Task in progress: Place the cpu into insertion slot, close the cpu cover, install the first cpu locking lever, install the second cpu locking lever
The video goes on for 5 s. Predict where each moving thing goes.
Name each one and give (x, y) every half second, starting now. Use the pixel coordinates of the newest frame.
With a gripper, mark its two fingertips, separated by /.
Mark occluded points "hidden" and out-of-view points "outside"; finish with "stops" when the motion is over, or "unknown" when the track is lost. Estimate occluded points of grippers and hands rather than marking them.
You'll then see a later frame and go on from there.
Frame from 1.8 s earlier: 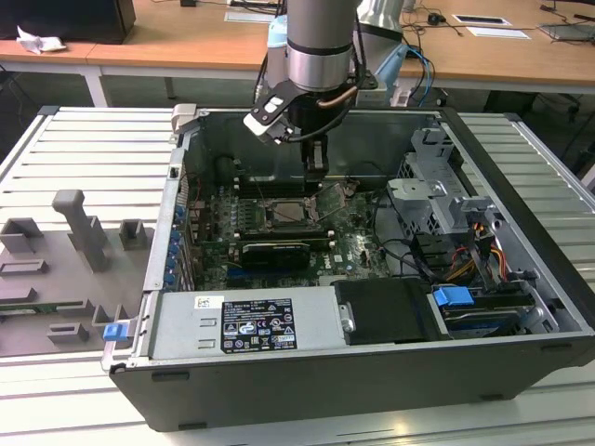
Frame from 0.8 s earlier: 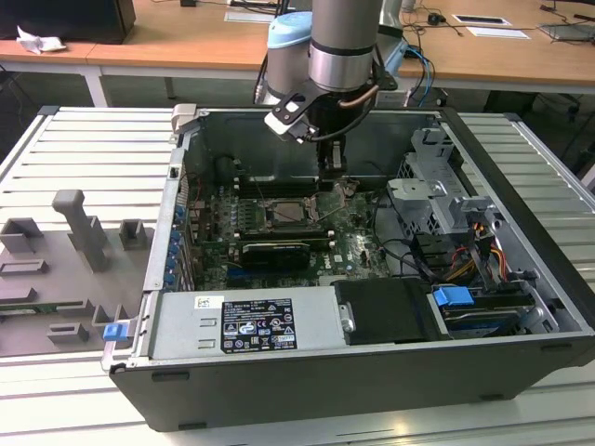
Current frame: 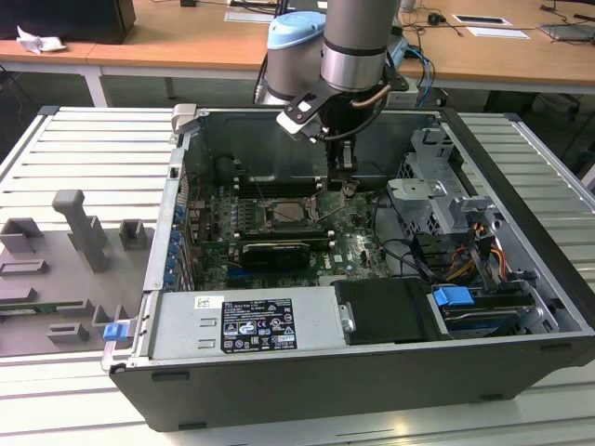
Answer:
metal CPU cover: (328, 202) (328, 202) (328, 202) (326, 201) (322, 200) (318, 199) (313, 198) (307, 202) (301, 205) (296, 208) (291, 210)
gripper: (335, 192)/(335, 192) (342, 192)/(342, 192) (351, 192)/(351, 192) (356, 194)/(356, 194) (350, 198)/(350, 197) (339, 198)/(339, 198) (330, 198)/(330, 198) (328, 199)/(328, 199) (325, 200)/(325, 200) (314, 200)/(314, 200) (306, 204)/(306, 204)

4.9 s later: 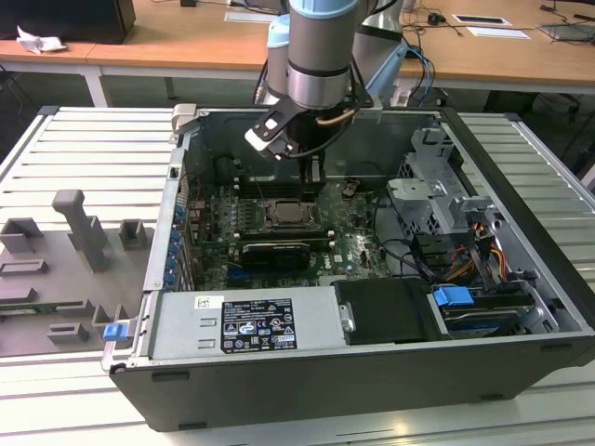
gripper: (307, 204)/(307, 203) (297, 205)/(297, 205) (293, 206)/(293, 205) (290, 206)/(290, 205) (290, 204)/(290, 204) (290, 203)/(290, 203) (290, 200)/(290, 200) (291, 197)/(291, 196) (291, 192)/(291, 192) stops

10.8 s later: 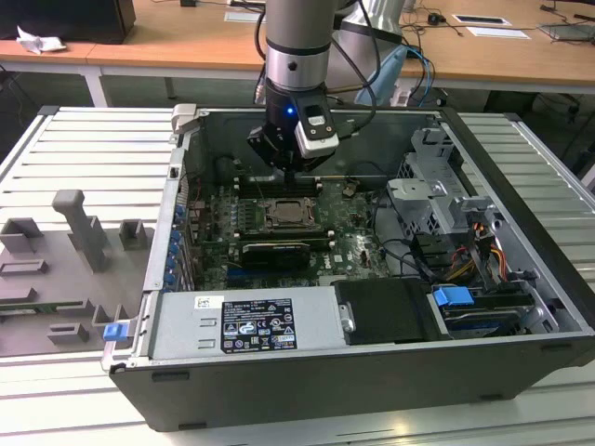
metal CPU locking lever: (258, 188) (258, 188) (258, 188) (258, 188) (258, 188) (258, 188) (260, 187) (262, 186) (263, 186) (265, 185) (274, 188)
gripper: (289, 190)/(289, 190) (289, 190)/(289, 190) (289, 189)/(288, 189) (272, 189)/(272, 189) (255, 189)/(254, 189) (244, 189)/(243, 189) (242, 184)/(242, 184) (242, 179)/(242, 179) (248, 177)/(248, 177) (260, 177)/(260, 177) (270, 178)/(270, 178)

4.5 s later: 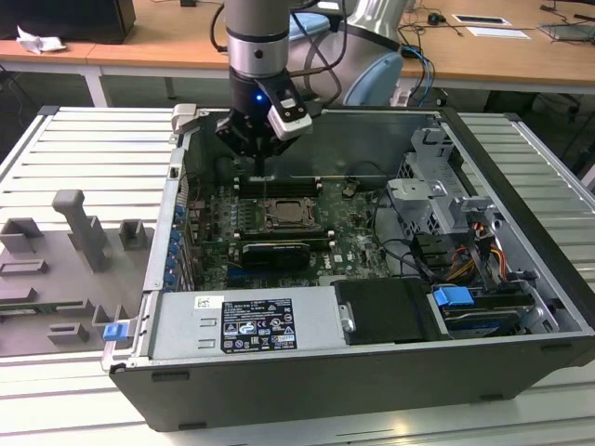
metal CPU locking lever: (265, 185) (274, 188) (284, 190) (284, 190) (284, 190) (284, 190) (284, 191) (284, 192) stops
gripper: (260, 177)/(260, 177) (270, 178)/(270, 178) (278, 178)/(278, 178) (279, 174)/(279, 174) (279, 178)/(279, 178) (282, 184)/(281, 184) (286, 186)/(286, 186) (286, 189)/(286, 189) (289, 190)/(288, 190) (293, 192)/(292, 192) (295, 193)/(294, 194)

